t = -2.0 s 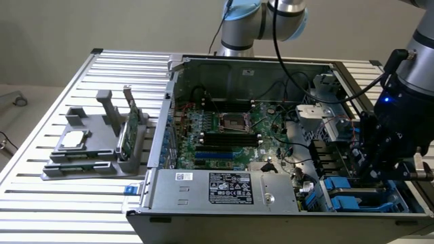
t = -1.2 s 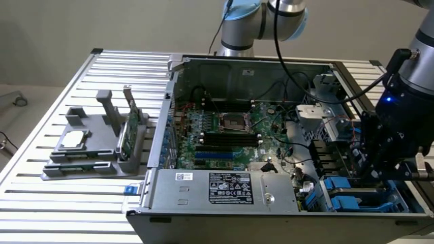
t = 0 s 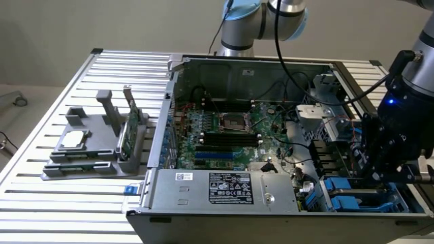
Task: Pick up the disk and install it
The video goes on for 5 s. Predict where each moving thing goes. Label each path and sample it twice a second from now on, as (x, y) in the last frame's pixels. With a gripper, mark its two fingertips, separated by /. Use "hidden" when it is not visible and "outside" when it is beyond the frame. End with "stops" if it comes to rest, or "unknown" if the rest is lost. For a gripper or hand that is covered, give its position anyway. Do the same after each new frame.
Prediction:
gripper: (370, 182)/(368, 178) (370, 182)/(368, 179) (370, 183)/(368, 179) (369, 183)/(367, 180) (369, 184)/(367, 180) (369, 184)/(367, 180) (369, 185)/(366, 180) (371, 187)/(364, 176) (371, 187)/(363, 172) (370, 186)/(362, 172) (367, 187)/(359, 172)

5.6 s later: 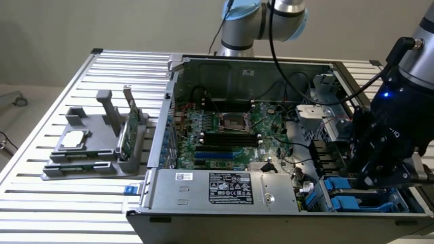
gripper: (361, 187)/(354, 172) (359, 186)/(352, 171) (356, 181)/(349, 166) (351, 168)/(344, 155) (349, 163)/(342, 150) (350, 162)/(343, 149) (352, 156)/(344, 144) (360, 150)/(352, 138) (372, 153)/(363, 142) (384, 159)/(374, 148) (386, 159)/(376, 148)

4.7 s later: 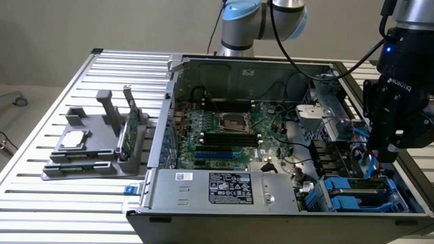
gripper: (386, 160)/(375, 149) (386, 158)/(375, 147) (389, 156)/(379, 145) (390, 157)/(379, 146) (389, 158)/(378, 147) (388, 158)/(378, 148) (383, 155)/(381, 152) (380, 155)/(377, 152) (372, 155)/(370, 152) (371, 159)/(368, 156) (371, 167)/(368, 164)

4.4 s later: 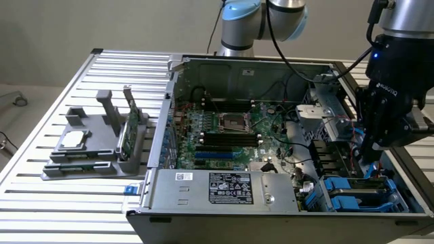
gripper: (371, 158)/(369, 155) (371, 165)/(368, 162) (366, 173)/(364, 170) (361, 173)/(358, 169) (359, 171)/(357, 167) (363, 172)/(361, 169) (366, 177)/(364, 173) stops

